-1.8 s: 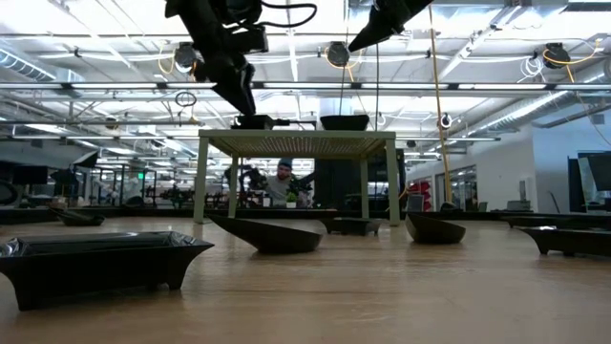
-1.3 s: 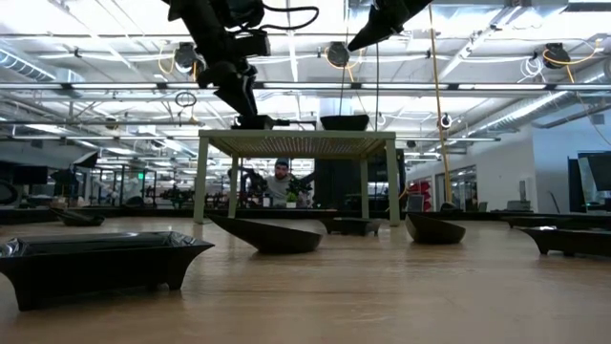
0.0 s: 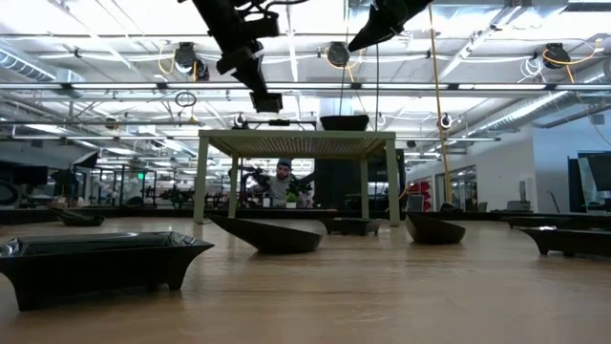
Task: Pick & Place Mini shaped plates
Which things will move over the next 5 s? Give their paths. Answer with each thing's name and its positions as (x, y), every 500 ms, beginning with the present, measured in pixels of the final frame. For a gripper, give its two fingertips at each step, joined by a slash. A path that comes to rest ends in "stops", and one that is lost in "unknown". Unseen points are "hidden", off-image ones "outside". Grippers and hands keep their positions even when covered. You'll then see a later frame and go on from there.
black rectangular mini plate: (266, 102) (247, 112) (243, 115) (239, 120) (243, 128) stops
black rectangular mini plate: (100, 267) (100, 267) (100, 267) (100, 267) (100, 267) (100, 267) (100, 267) (100, 267) (95, 267) (124, 221) (201, 105)
robot's left gripper: (268, 96)/(268, 96) (252, 106)/(252, 106) (249, 108)/(249, 108) (245, 117)/(245, 117) (246, 115)/(249, 117) (262, 86)/(263, 80) (167, 96)/(168, 76) (146, 155)/(150, 131) (101, 267)/(95, 253) (92, 265)/(92, 265) (199, 105)/(199, 105)
robot's right gripper: (349, 48)/(349, 49) (349, 49)/(349, 50) (349, 49)/(349, 50) (349, 49)/(349, 50) (349, 49)/(349, 50) (350, 50)/(350, 51) (356, 57)/(356, 57) stops

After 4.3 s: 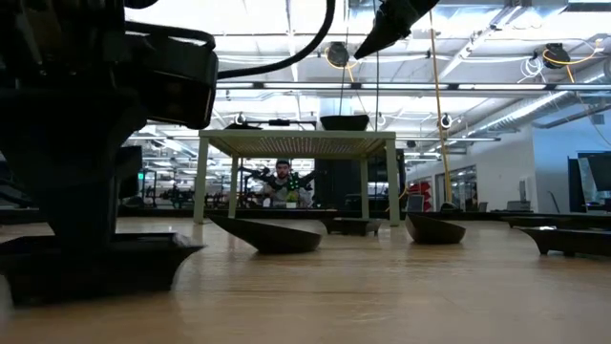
black rectangular mini plate: (93, 267) (170, 151) (235, 62) (245, 81) (239, 114) (243, 113) (254, 105) (254, 121) (251, 125) stops
robot's left gripper: (95, 273)/(93, 269) (153, 163)/(153, 162) (236, 72)/(236, 72) (228, 87)/(229, 86) (231, 117)/(232, 117) (234, 113)/(235, 113) (246, 107)/(247, 106) (249, 122)/(249, 121) (242, 125)/(246, 123) (260, 90)/(264, 81) (295, 104)/(287, 97)
robot's right gripper: (356, 56)/(356, 57) (356, 57)/(356, 58) (356, 57)/(356, 57) (350, 50)/(350, 51) (350, 49)/(350, 50) (347, 63)/(348, 63) (344, 58)/(344, 59) (344, 58)/(344, 59) (344, 59)/(344, 59) (347, 59)/(347, 59) (369, 27)/(369, 28)

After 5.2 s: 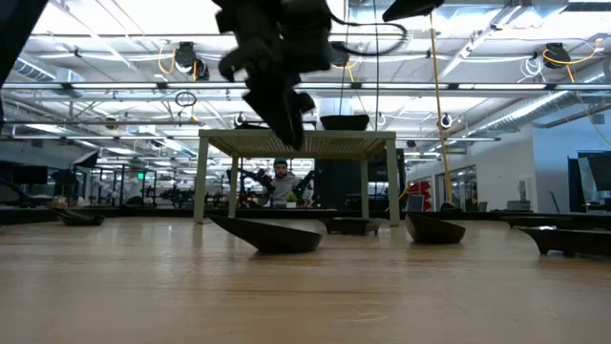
black rectangular mini plate: (350, 226) (349, 226) (348, 226) (346, 211) (341, 132) (304, 96) (264, 102) (257, 118) (256, 121) stops
robot's left gripper: (301, 147)/(292, 141) (348, 186)/(336, 189) (355, 205)/(344, 206) (342, 235)/(336, 236) (344, 156)/(344, 156) (306, 60)/(306, 60) (272, 101)/(273, 101) (263, 119)/(264, 119) stops
robot's right gripper: (382, 18)/(382, 20) (398, 20)/(397, 22) stops

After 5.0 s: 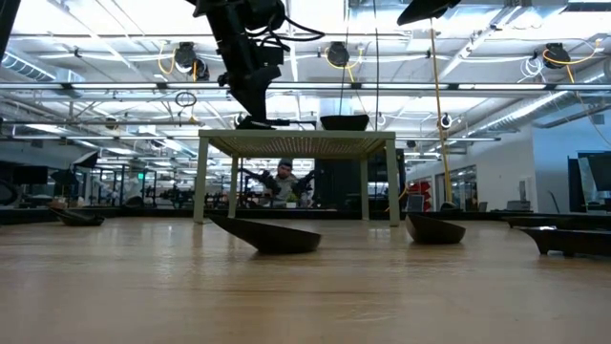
black rectangular mini plate: (536, 223) (536, 223) (536, 223) (536, 223) (536, 223) (532, 223) (515, 221) (442, 199) (379, 199) (322, 213) (277, 225)
robot's left gripper: (260, 119)/(266, 120) (266, 112)/(272, 111) (279, 81)/(286, 74) (287, 58)/(292, 48) (287, 56)/(292, 45) (287, 56)/(292, 45) (287, 56)/(292, 45) (258, 61)/(263, 50) outside outside outside
robot's right gripper: (398, 21)/(398, 23) (398, 21)/(398, 23) (411, 35)/(410, 38) (460, 126)/(461, 128) (493, 199)/(504, 199) (516, 232)/(526, 231) (516, 234)/(517, 235) (435, 184)/(435, 184) (336, 180)/(336, 180) (275, 205)/(275, 205) (274, 158)/(280, 164)

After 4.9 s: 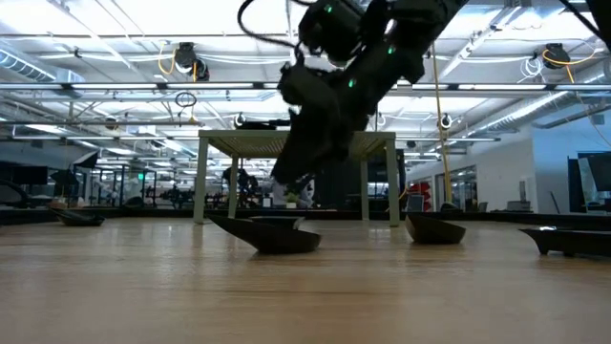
black rectangular mini plate: (277, 225) (277, 225) (277, 225) (277, 225) (277, 225) (274, 225) (268, 222) (279, 127) (271, 84) (259, 101) (254, 110)
robot's left gripper: outside (225, 4)/outside (254, 118)/(249, 112) (289, 185)/(283, 184) (284, 206)/(279, 205) (271, 227)/(267, 229) (266, 225)/(266, 225) (283, 122)/(284, 121) (283, 59)/(285, 58) (267, 97)/(268, 96) (263, 104)/(264, 104)
robot's right gripper: (271, 182)/(277, 186) (348, 59)/(349, 68) (422, 24)/(422, 36) (458, 36)/(454, 46) (457, 58)/(453, 66) (451, 84)/(448, 92) (451, 83)/(448, 90) (446, 76)/(442, 81) (453, 55)/(447, 61) stops

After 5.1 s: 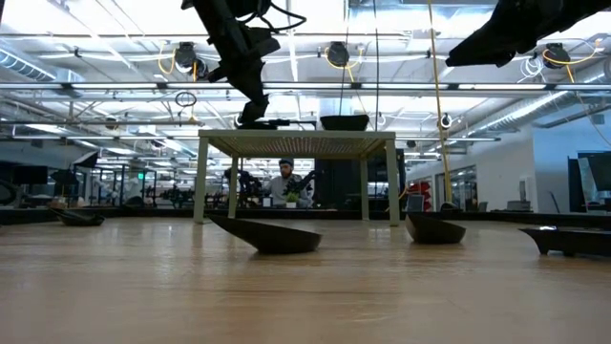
black rectangular mini plate: (253, 111) (255, 115) (256, 120) stops
black rectangular mini plate: (579, 242) (579, 242) (579, 242) (579, 242) (579, 242) (579, 242) (579, 242) (579, 242) (577, 237) (572, 211) (567, 185)
robot's left gripper: (263, 104)/(263, 104) (265, 111)/(265, 111) (266, 110)/(267, 109) (265, 109)/(267, 109) (266, 110)/(266, 110) (263, 116)/(265, 116) (300, 89)/(302, 87) (310, 52)/(313, 47) outside outside outside
robot's right gripper: (451, 56)/(448, 63) (450, 56)/(448, 63) (451, 56)/(448, 63) (451, 56)/(448, 63) (451, 56)/(448, 63) (451, 56)/(449, 63) (451, 56)/(449, 63) (484, 105)/(472, 114) (547, 167)/(511, 178) (579, 263)/(533, 263) (563, 264)/(558, 264)

